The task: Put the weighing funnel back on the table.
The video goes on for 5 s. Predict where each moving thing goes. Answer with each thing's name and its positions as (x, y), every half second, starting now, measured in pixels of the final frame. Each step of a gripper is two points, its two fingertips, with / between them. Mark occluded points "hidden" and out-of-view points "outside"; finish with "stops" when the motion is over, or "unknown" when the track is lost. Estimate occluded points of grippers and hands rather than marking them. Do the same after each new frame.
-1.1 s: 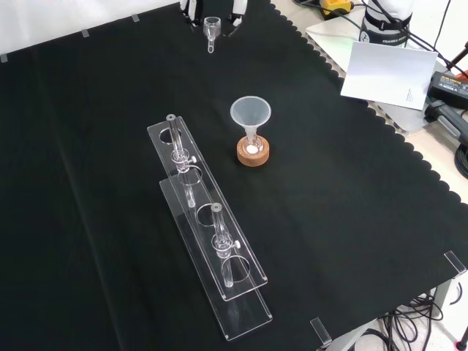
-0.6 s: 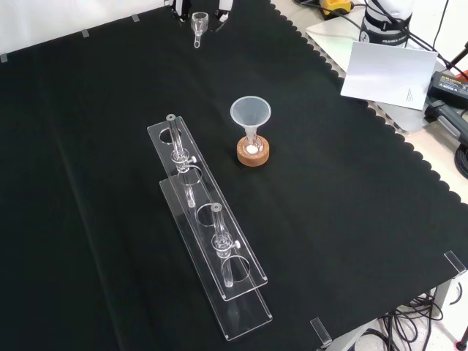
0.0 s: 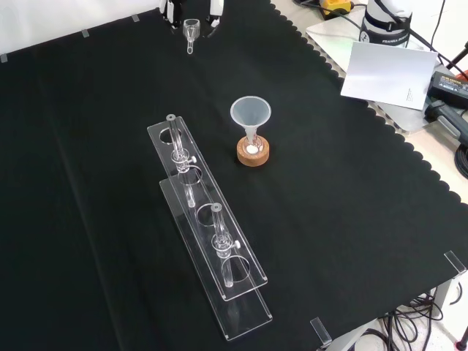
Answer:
glass weighing funnel: (191, 34) (180, 43) (174, 76) (174, 98) (177, 109) (179, 117) (178, 126) (174, 131) (171, 132) (170, 134) (169, 136)
robot gripper: (181, 36)/(202, 37) (171, 46)/(191, 47) (166, 79)/(185, 79) (165, 102)/(184, 101) (168, 113)/(187, 112) (170, 121)/(189, 121) (170, 129)/(188, 129) (165, 135)/(184, 133) (162, 136)/(181, 135) (161, 137)/(179, 135) (157, 137)/(181, 136)

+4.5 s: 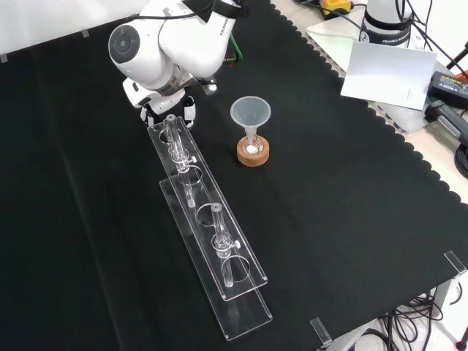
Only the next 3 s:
robot gripper: (161, 137)/(179, 135) (157, 137)/(181, 136) (153, 138)/(183, 136) (148, 139)/(184, 137) (145, 124)/(187, 125) (141, 109)/(190, 113) (137, 94)/(193, 101)

